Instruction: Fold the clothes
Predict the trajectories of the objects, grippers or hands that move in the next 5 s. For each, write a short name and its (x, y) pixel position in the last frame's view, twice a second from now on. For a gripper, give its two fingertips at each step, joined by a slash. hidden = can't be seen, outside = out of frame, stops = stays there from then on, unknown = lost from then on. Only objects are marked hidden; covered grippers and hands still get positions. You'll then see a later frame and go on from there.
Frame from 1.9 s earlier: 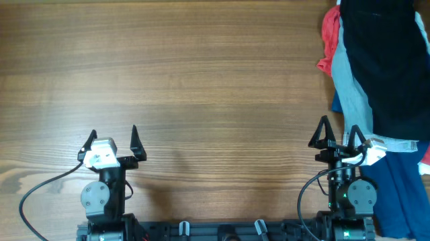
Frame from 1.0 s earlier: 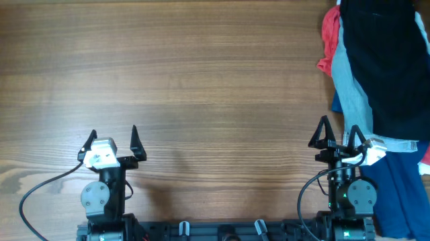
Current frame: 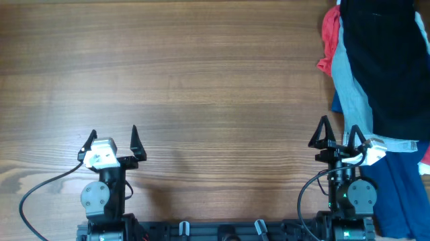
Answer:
robot's left gripper: (96, 130)/(133, 126) (96, 130)/(133, 126) (100, 122)/(137, 122) (100, 88)/(138, 88) (122, 90)/(151, 83) (131, 94)/(158, 86) (144, 91)/(171, 86) stops
robot's right gripper: (325, 117)/(354, 125) (346, 114)/(374, 129) (346, 99)/(383, 109) (314, 23)/(355, 18) (300, 26)/(332, 26) (326, 23)/(356, 28) (333, 26)/(355, 32) (346, 32)/(359, 38) (354, 38)/(354, 38) (351, 20)/(363, 24) (347, 19)/(359, 21)

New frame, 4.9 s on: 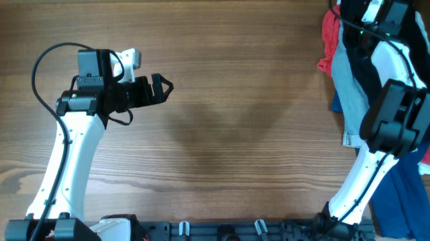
black shorts: (392, 67) (392, 67) (392, 67) (392, 67) (392, 67) (392, 67) (390, 65) (337, 80) stops
robot's left gripper: (145, 91)/(172, 86) (145, 90)/(172, 85) (144, 89)/(172, 84) (144, 89)/(172, 84) (144, 89)/(172, 84) (144, 89)/(172, 83) (143, 78)/(170, 74) (89, 80)/(114, 66) (85, 86)/(109, 70) (86, 91)/(110, 74) (83, 93)/(108, 76)
robot's right gripper: (347, 20)/(359, 23) (338, 21)/(349, 24) (351, 21)/(354, 22) (350, 15)/(358, 18) (344, 14)/(358, 19) (356, 20)/(356, 20) (339, 10)/(339, 10) (163, 39)/(163, 39) (222, 35)/(247, 33) (239, 69)/(263, 63) (242, 72)/(254, 68)

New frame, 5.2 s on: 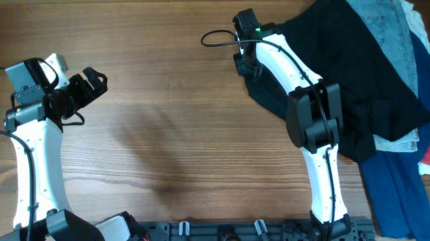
black shorts: (337, 80) (320, 78) (249, 90) (235, 93) (235, 93) (235, 88) (236, 80) (234, 75) (233, 75) (202, 81) (177, 88)
robot's left gripper: (80, 95)/(106, 78) (71, 97)/(99, 78) (71, 96)/(98, 78) (97, 89)/(127, 78) (118, 87)/(149, 81) (119, 90)/(150, 84) (121, 86)/(151, 80) (126, 77)/(149, 72) (137, 74)/(137, 74) (79, 116)/(79, 116) (55, 123)/(69, 99)
robot's right gripper: (247, 69)/(254, 67) (218, 55)/(218, 55) (155, 69)/(166, 61) (233, 43)/(263, 37) (252, 66)/(280, 64) (241, 43)/(267, 41) (236, 20)/(261, 18) outside (255, 4)/(290, 2) (253, 12)/(287, 11) (258, 41)/(283, 45)

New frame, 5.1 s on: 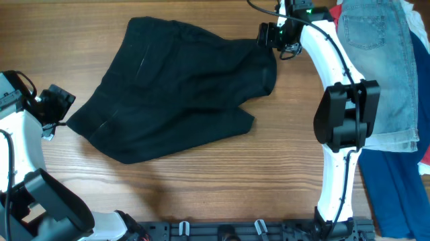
black shorts: (173, 89) (173, 89) (173, 89) (173, 89) (173, 89) (173, 89) (173, 89) (173, 89) (177, 87) (186, 82) (188, 80)
robot's left gripper: (55, 123)/(70, 98) (64, 116)/(81, 93) (83, 100)/(105, 82) stops
robot's right gripper: (257, 42)/(281, 46) (263, 39)/(264, 39) (257, 40)/(275, 42) (259, 40)/(259, 40) (269, 45)/(283, 48) (252, 43)/(260, 44) (258, 35)/(258, 35) (257, 45)/(268, 48) (243, 48)/(248, 49) (285, 13)/(285, 13) (277, 32)/(293, 39)

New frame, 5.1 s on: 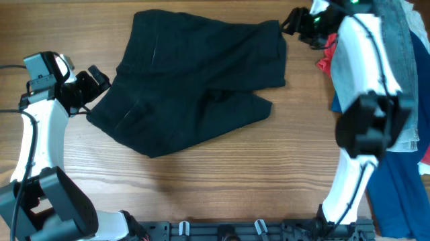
black shorts: (188, 80) (188, 80) (188, 80) (193, 79) (206, 77) (208, 78) (209, 78) (209, 78) (212, 73) (222, 70) (228, 70)
robot's left gripper: (84, 98)/(108, 78) (86, 101)/(110, 82) (86, 103)/(110, 84) (88, 108)/(112, 88) (92, 116)/(116, 96) (111, 128)/(138, 115) (115, 136)/(137, 122) (128, 124)/(128, 124) (123, 72)/(123, 72) (156, 33)/(156, 33) (168, 36)/(168, 36)
robot's right gripper: (282, 29)/(300, 37) (274, 79)/(294, 85) (258, 110)/(272, 114) (269, 103)/(269, 103) (304, 57)/(305, 57) (286, 76)/(303, 83) (280, 94)/(295, 100) (275, 104)/(286, 107) (267, 111)/(278, 113) (218, 101)/(229, 99) (191, 93)/(207, 86)

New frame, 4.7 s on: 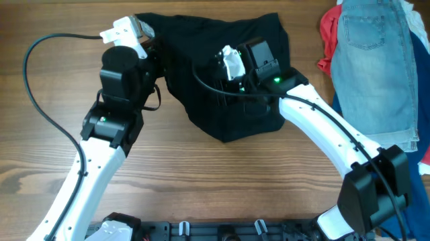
black shorts: (226, 70) (229, 70) (227, 67) (223, 62) (221, 61) (217, 63) (216, 66) (216, 66) (216, 66) (216, 66) (207, 71)
robot's left gripper: (162, 36)/(162, 36) (169, 29)/(169, 29) (166, 21)/(166, 21) (142, 25)/(142, 25) (145, 29)/(145, 29) (139, 32)/(139, 32) (140, 40)/(140, 40) (140, 41)/(140, 41) (140, 41)/(140, 41) (140, 41)/(140, 41) (129, 63)/(129, 63)
robot's right gripper: (206, 94)/(217, 90) (183, 96)/(207, 82) (191, 90)/(216, 78) (238, 78)/(266, 76) (271, 55)/(301, 57) (298, 53)/(328, 58) (278, 87)/(299, 93) (269, 79)/(289, 82) (263, 88)/(278, 89) (283, 90)/(285, 90) (292, 83)/(303, 85)

